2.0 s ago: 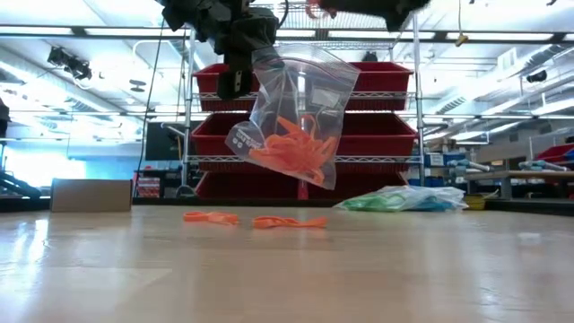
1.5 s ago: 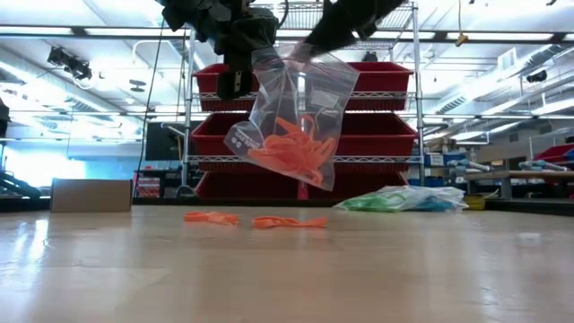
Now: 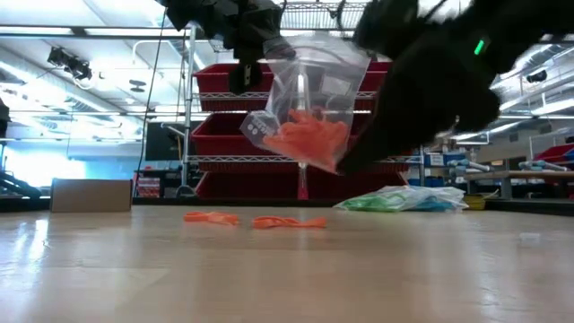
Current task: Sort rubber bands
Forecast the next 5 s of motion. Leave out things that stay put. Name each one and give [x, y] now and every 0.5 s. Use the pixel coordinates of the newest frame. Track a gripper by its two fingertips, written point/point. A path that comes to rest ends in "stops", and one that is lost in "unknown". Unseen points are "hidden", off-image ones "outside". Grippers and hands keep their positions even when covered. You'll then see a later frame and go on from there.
clear zipper bag: [309, 102] [313, 97] stops
orange rubber band: [289, 222] [276, 219] [280, 88] [295, 56] [313, 56] [317, 100] [321, 114] [318, 114] hidden hidden hidden
orange rubber band: [218, 218] [218, 218] [218, 218] [218, 218] [218, 218] [218, 218] [218, 218] [218, 218] [210, 218] [202, 218] [197, 218]
robot's left gripper: [293, 57]/[293, 55] [304, 43]/[304, 41] stops
robot's right gripper: [337, 167]/[338, 164] [305, 244]/[306, 242] [302, 112]/[302, 112] outside [334, 47]/[334, 47] [343, 48]/[344, 48] [346, 11]/[347, 21] [273, 171]/[280, 168] [201, 241]/[213, 234] [232, 218]/[232, 218] [210, 201]/[222, 197]

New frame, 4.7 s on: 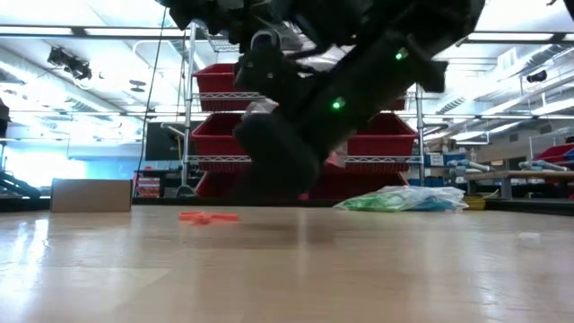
orange rubber band: [199, 218] [196, 218] [193, 217] [207, 215] [236, 116] hidden hidden [351, 59] [347, 69] [342, 81] [336, 93]
robot's right gripper: [233, 197]/[233, 197] [207, 214]/[228, 208] [201, 238]/[223, 232] [220, 233]/[220, 233] [254, 95]/[254, 95] outside outside [357, 46]/[357, 46] [352, 52]/[352, 52] [351, 47]/[356, 44] [378, 13]/[383, 15]

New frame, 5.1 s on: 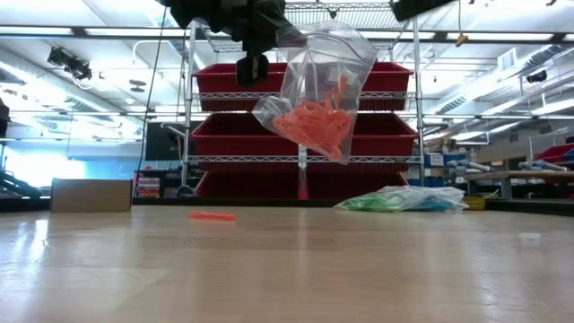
orange rubber band: [212, 215] [212, 215] [212, 215] [207, 215] [205, 215] [218, 216] [231, 216] [229, 147] hidden hidden [344, 45]
robot's right gripper: [392, 13]/[396, 17] [330, 139]/[335, 141] [234, 222]/[247, 216] [222, 225]/[237, 222] [222, 226]/[236, 223] [225, 228]/[236, 226] [236, 234]/[236, 234] [258, 133]/[258, 133] outside outside [364, 38]/[364, 38]

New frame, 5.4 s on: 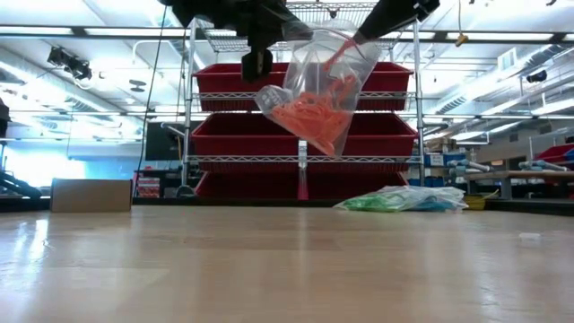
clear zipper bag: [323, 87] [323, 86] [303, 105] [308, 95] [309, 92] [307, 95] [311, 89] [311, 78] [310, 66] [312, 66] [316, 75]
orange rubber band: [314, 113] [317, 112] [293, 131] [303, 126] [305, 124] [303, 126] [309, 124] [305, 114] [303, 96] [307, 96] [314, 107]
orange rubber band: [317, 108] [320, 107] [297, 126] [305, 120] [308, 118] [306, 120] [311, 118] [307, 108] [305, 91] [310, 90] [317, 99]
orange rubber band: [340, 92] [343, 89] [324, 109] [333, 100] [336, 96] [333, 100] [334, 94] [330, 90] [327, 76] [328, 74] [333, 81]
orange rubber band: [341, 52] [348, 74] [328, 92] [332, 82] [335, 78] [315, 84] [305, 84] [303, 75] [304, 59] [307, 57] [308, 68]
robot's left gripper: [311, 34]/[312, 32] [312, 34]/[312, 31] [295, 49]/[295, 47] [293, 42]/[294, 39] [296, 38]/[297, 35] [296, 38]/[296, 35] [296, 34]/[296, 32] [305, 23]/[306, 20] [322, 3]/outside outside [321, 16]/[321, 11]
robot's right gripper: [357, 40]/[358, 40] [349, 22]/[354, 26] [387, 20]/[389, 23] [388, 69]/[392, 71] [350, 62]/[353, 67] [344, 64]/[344, 64] [345, 55]/[345, 55] [346, 55]/[346, 55] [344, 51]/[344, 51] [344, 50]/[344, 50] [350, 60]/[350, 60]

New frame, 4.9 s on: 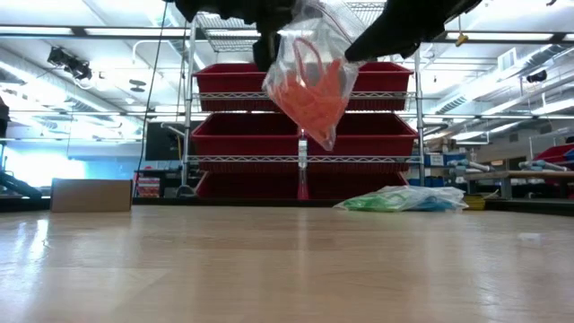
clear zipper bag: [315, 70] [324, 107] [325, 113] [314, 99] [300, 83] [293, 73] [296, 73] [291, 76] [302, 90] [306, 96] [295, 97]
orange rubber band: [310, 101] [337, 141] [345, 153] [330, 136] [313, 114] [306, 103] [308, 105] [303, 112] [322, 127] [336, 127] [319, 132]
orange rubber band: [314, 95] [334, 127] [337, 140] [322, 123] [305, 102] [298, 93] [301, 95] [297, 100] [313, 115] [327, 114] [312, 118]
orange rubber band: [330, 78] [349, 102] [352, 116] [338, 101] [322, 82] [315, 72] [316, 72] [311, 82] [316, 94] [320, 92] [310, 95]
orange rubber band: [309, 62] [303, 109] [312, 134] [300, 121] [285, 101] [277, 91] [280, 93] [277, 97] [290, 115] [299, 121] [284, 121]
robot's left gripper: [323, 10]/[323, 6] [294, 69]/[293, 46] [268, 75]/[262, 55] [240, 66]/[237, 47] [219, 72]/[216, 46] [236, 51]/[233, 26] [254, 42]/[253, 24] [254, 31]/[253, 27] [241, 38]/[240, 38] [221, 44]/[221, 44] [213, 31]/[213, 31]
robot's right gripper: [347, 56]/[347, 56] [354, 70]/[354, 70] [362, 70]/[362, 70] [344, 50]/[344, 50] [329, 37]/[329, 37] [322, 21]/[322, 21] [322, 19]/[322, 19] [325, 26]/[325, 26] [345, 34]/[345, 34] [359, 23]/[359, 23] [362, 33]/[360, 38]

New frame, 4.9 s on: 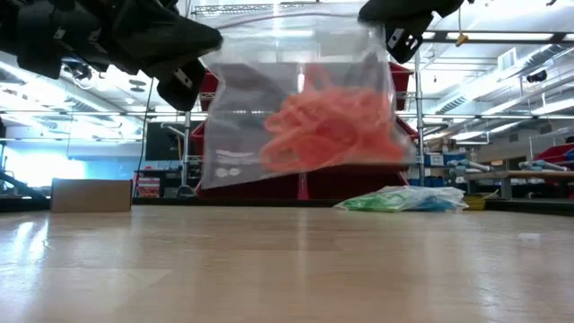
clear zipper bag: [303, 93] [272, 107] [242, 92] [223, 75] [228, 76] [242, 79] [241, 88] [235, 92] [229, 94] [224, 95] [230, 91]
orange rubber band: [334, 126] [279, 149] [234, 135] [212, 111] [216, 111] [232, 118] [235, 134] [229, 140] [221, 137] [213, 135] [220, 131]
orange rubber band: [325, 111] [278, 136] [239, 123] [218, 98] [222, 98] [236, 105] [238, 122] [233, 128] [226, 125] [218, 121] [224, 118]
orange rubber band: [318, 88] [288, 114] [261, 105] [242, 85] [247, 85] [259, 88] [257, 101] [251, 107] [246, 105] [240, 104] [246, 101]
orange rubber band: [294, 117] [256, 132] [223, 110] [203, 83] [209, 84] [222, 93] [223, 112] [218, 118] [212, 114] [205, 109] [211, 107]
robot's left gripper: [217, 35]/[217, 34] [214, 52]/[214, 52] outside outside outside outside [201, 3]/[201, 3] [190, 14]/[190, 14] [191, 13]/[191, 13] [201, 1]/[201, 1] outside
robot's right gripper: [362, 17]/[362, 18] [349, 3]/[342, 30] [287, 1]/[284, 25] outside outside outside [272, 47]/[272, 47] [342, 95]/[342, 95] [316, 45]/[313, 52] outside/[238, 14] outside/[221, 13]

